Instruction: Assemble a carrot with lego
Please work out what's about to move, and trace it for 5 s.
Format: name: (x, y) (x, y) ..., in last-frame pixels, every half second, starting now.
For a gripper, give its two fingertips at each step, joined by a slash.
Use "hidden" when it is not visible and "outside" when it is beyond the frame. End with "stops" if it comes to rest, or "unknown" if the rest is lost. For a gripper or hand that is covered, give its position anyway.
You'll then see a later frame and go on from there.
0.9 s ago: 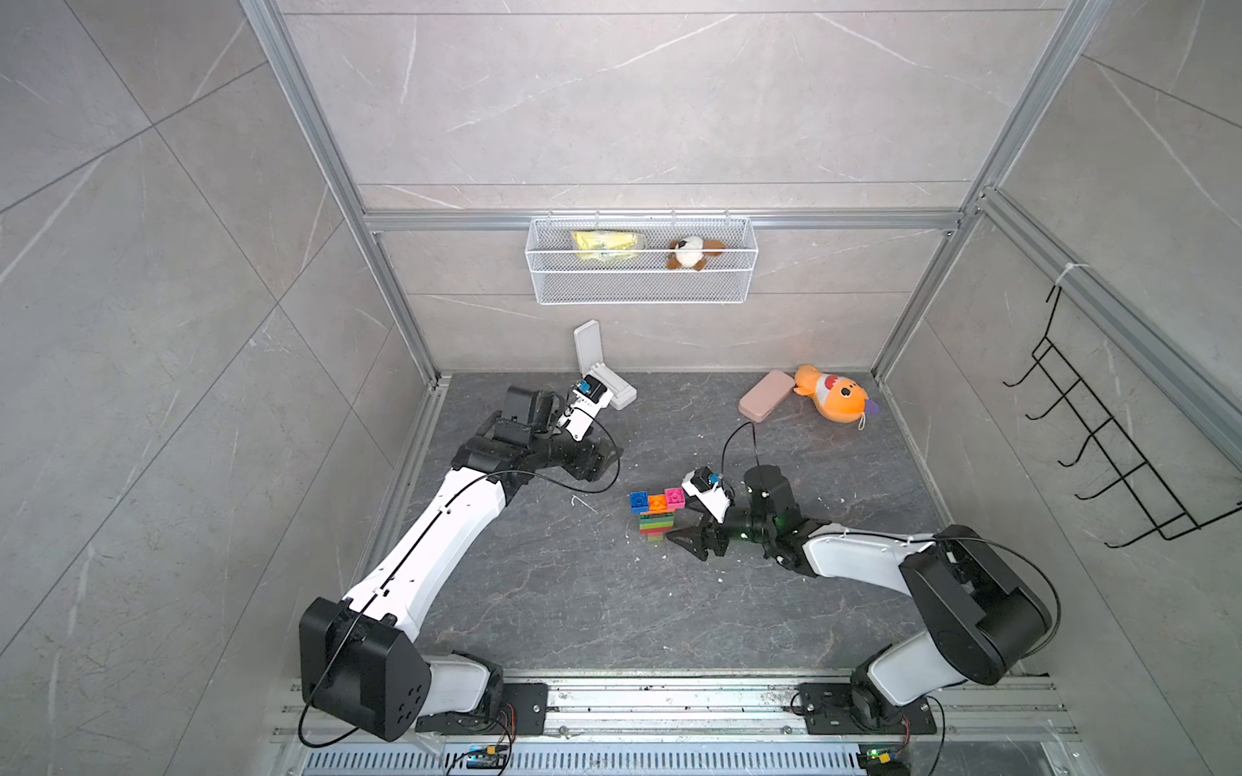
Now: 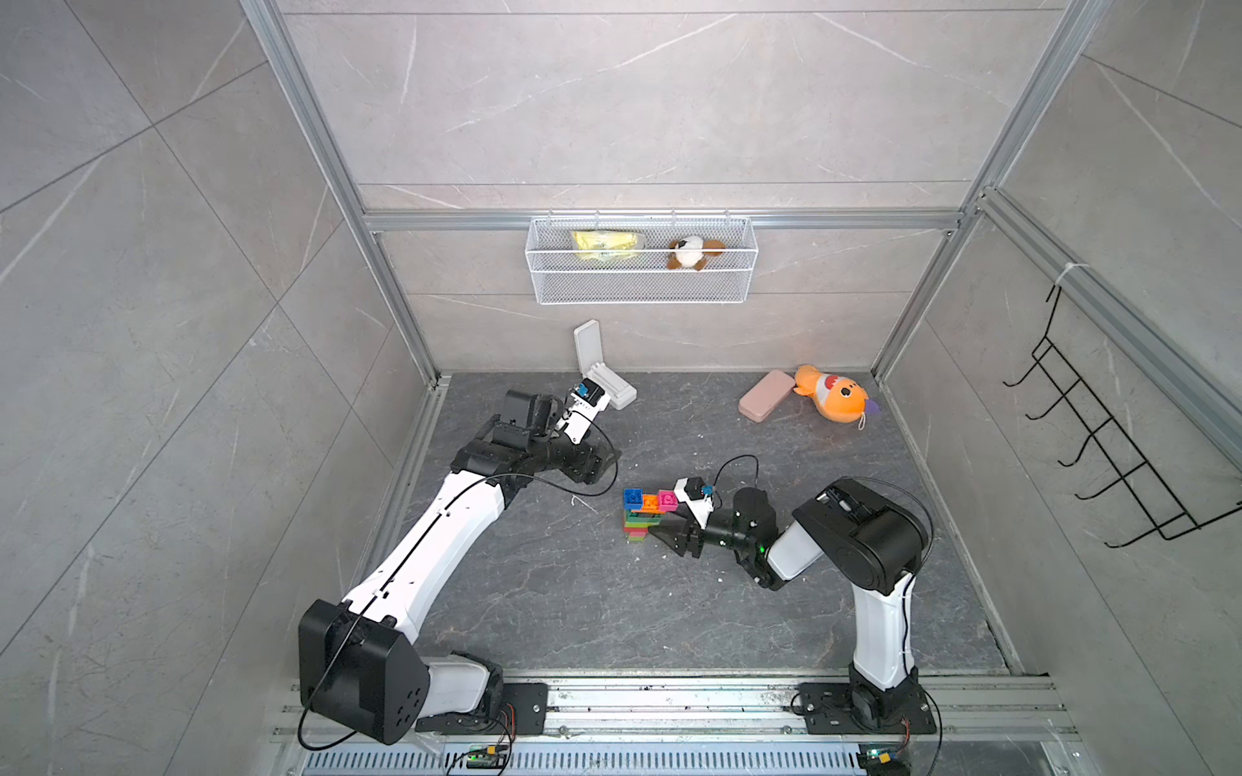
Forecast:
multicolored lego assembly: (648, 512) (630, 512) (605, 523) (588, 528) (584, 528) (583, 528) (593, 525) (620, 517) (635, 510) stops
robot's left gripper: (591, 434)/(619, 455) (587, 433)/(616, 454) (575, 464)/(606, 484) (553, 463)/(587, 477) (503, 436)/(544, 437) (500, 437)/(541, 436) (501, 437)/(541, 437) (519, 447)/(553, 442) (538, 447)/(568, 439) (553, 451)/(582, 444) (517, 469)/(552, 457)
robot's right gripper: (649, 528)/(659, 504) (646, 528)/(656, 500) (643, 529)/(655, 501) (634, 536)/(645, 505) (593, 533)/(603, 496) (583, 539)/(590, 511) (583, 534)/(587, 520) (632, 504)/(640, 499) (637, 505)/(648, 506) (642, 507)/(657, 511) (685, 482)/(715, 476)

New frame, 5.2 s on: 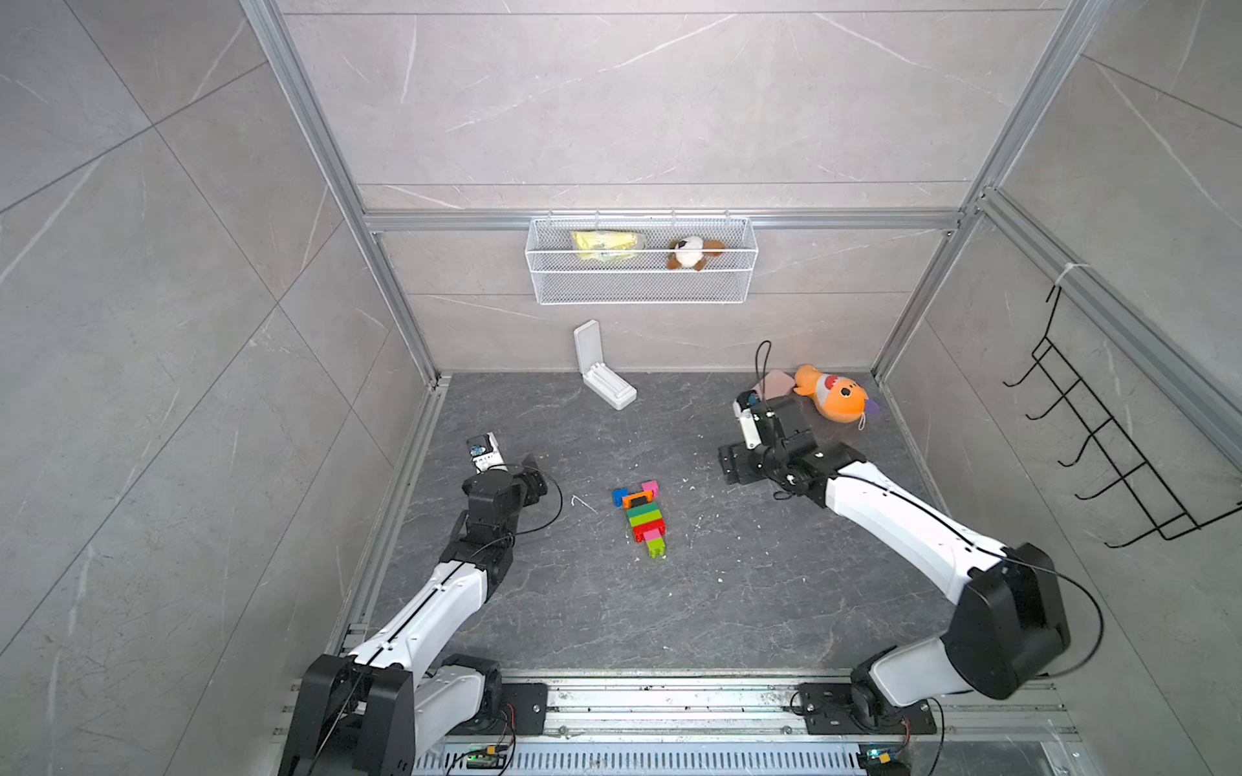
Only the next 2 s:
robot's left gripper: (490, 470)/(531, 457) (453, 485)/(501, 468) stops
robot's right gripper: (721, 458)/(762, 448) (793, 480)/(843, 478) (800, 497)/(848, 500) (797, 466)/(845, 468) (796, 473)/(843, 475)

